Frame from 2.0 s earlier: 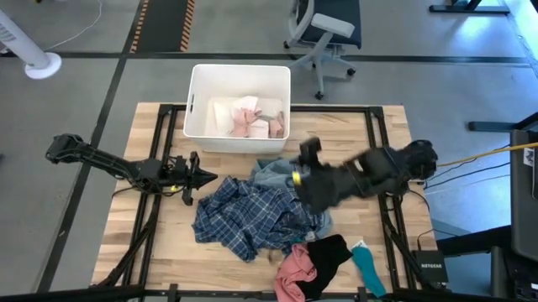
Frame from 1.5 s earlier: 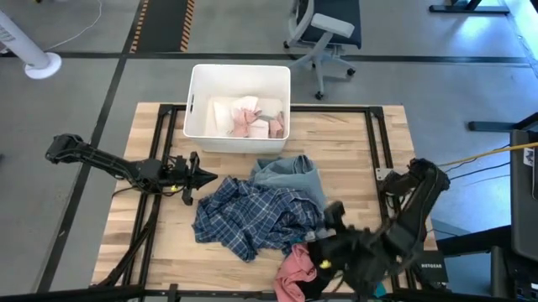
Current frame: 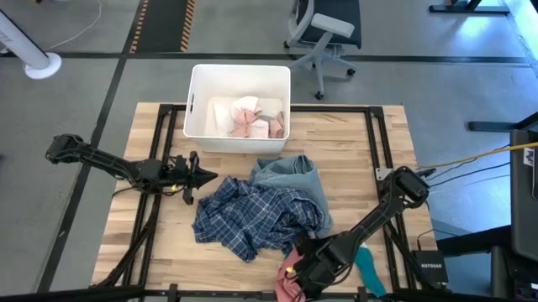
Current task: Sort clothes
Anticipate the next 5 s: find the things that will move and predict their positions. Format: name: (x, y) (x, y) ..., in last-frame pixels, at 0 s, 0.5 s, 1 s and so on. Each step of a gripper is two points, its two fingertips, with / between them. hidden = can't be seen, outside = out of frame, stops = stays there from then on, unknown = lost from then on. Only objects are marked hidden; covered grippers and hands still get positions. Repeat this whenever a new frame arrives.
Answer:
pink garment: (294, 273) (293, 274) (291, 264) (277, 216) (256, 126) (246, 96) (248, 102) (254, 111) stops
robot's right gripper: (305, 263)/(299, 253) (302, 258)/(300, 255) (296, 256)/(296, 256) (277, 211)/(277, 211) (265, 113)/(265, 112) (253, 78)/(253, 75) (254, 91)/(256, 74) (283, 186)/(275, 170) (309, 262)/(298, 250) (306, 249)/(295, 245) (301, 231)/(290, 231)

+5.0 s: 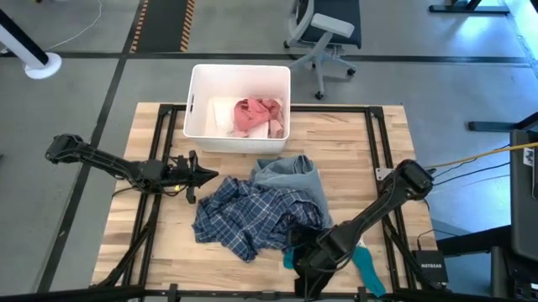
teal sock: (294, 252) (294, 253) (282, 253) (263, 228) (255, 211) (261, 211) (282, 260) (286, 271) (284, 270) (281, 266) (272, 261)
robot's right gripper: (301, 231)/(290, 231) (292, 234)/(291, 233) (286, 236)/(285, 235) (272, 206)/(272, 205) (266, 186)/(264, 183) (275, 188)/(269, 175) (277, 224)/(268, 212) (290, 281)/(279, 271) (295, 275)/(286, 265) (292, 263)/(292, 263) (286, 265)/(286, 265)

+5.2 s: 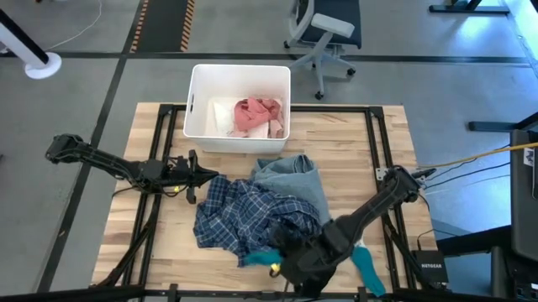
teal sock: (266, 258) (246, 174) (251, 116) (256, 110) (254, 132) stops
teal sock: (367, 270) (367, 270) (367, 270) (367, 270) (367, 270) (367, 270) (367, 270) (367, 270) (367, 270) (365, 265) (356, 258)
robot's right gripper: (280, 253)/(279, 253) (261, 171)/(261, 171) (266, 104)/(265, 103) (261, 96)/(261, 93) (268, 105)/(267, 88) (304, 162)/(300, 143) (337, 236)/(334, 219) (362, 267)/(360, 250) (361, 261)/(360, 246) (358, 255)/(358, 250) (363, 254)/(363, 253)

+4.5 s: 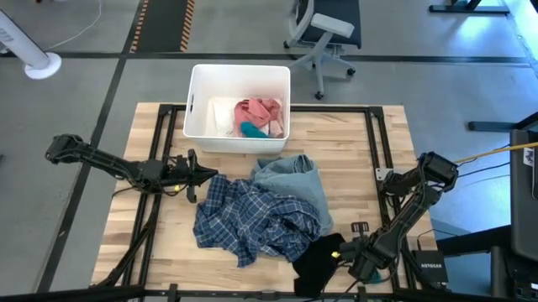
teal sock: (365, 265) (356, 258) (341, 242) (316, 210) (293, 171) (274, 112) (260, 93) (263, 117) stops
robot's right gripper: (358, 255)/(358, 250) (363, 254)/(363, 253) (335, 238)/(335, 237) (309, 203)/(308, 202) (291, 160)/(290, 159) (273, 100)/(273, 98) (265, 85)/(266, 84) (264, 95)/(267, 81) (290, 137)/(288, 119) (321, 197)/(317, 180) (338, 228)/(336, 211)

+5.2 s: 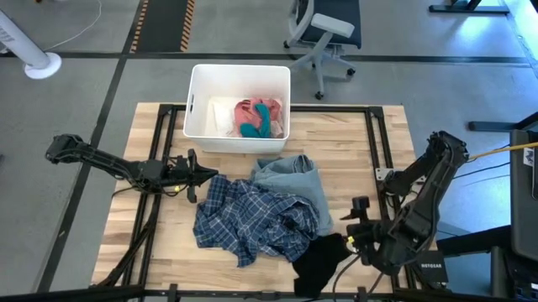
black garment: (319, 263) (319, 263) (319, 263) (316, 263) (315, 264) (315, 266) (301, 238) (286, 211) (271, 175) (256, 115) (252, 102)
robot's right gripper: (343, 237)/(340, 220) (339, 247)/(336, 230) (329, 265)/(325, 249) (325, 262)/(319, 249) (320, 254)/(317, 247) (323, 261)/(322, 259) (311, 262)/(311, 260) (293, 232)/(292, 231) (278, 165)/(277, 164) (266, 103)/(267, 101) (259, 91)/(259, 89)

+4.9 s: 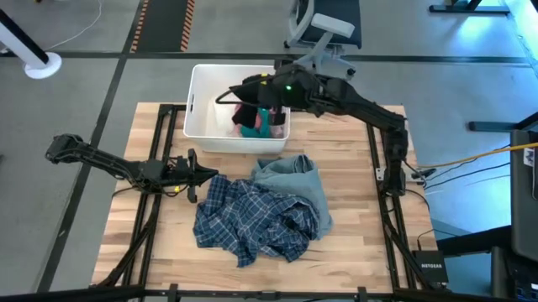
black garment: (250, 99) (256, 116) stops
robot's right gripper: (261, 89)/(262, 87) (256, 97)/(257, 86) (268, 113)/(267, 97) (291, 147)/(287, 131) (300, 179)/(294, 163) (306, 200)/(300, 186) (308, 203)/(301, 190) (309, 206)/(302, 193) (318, 199)/(314, 184) (313, 210)/(310, 196) (302, 215)/(299, 201)

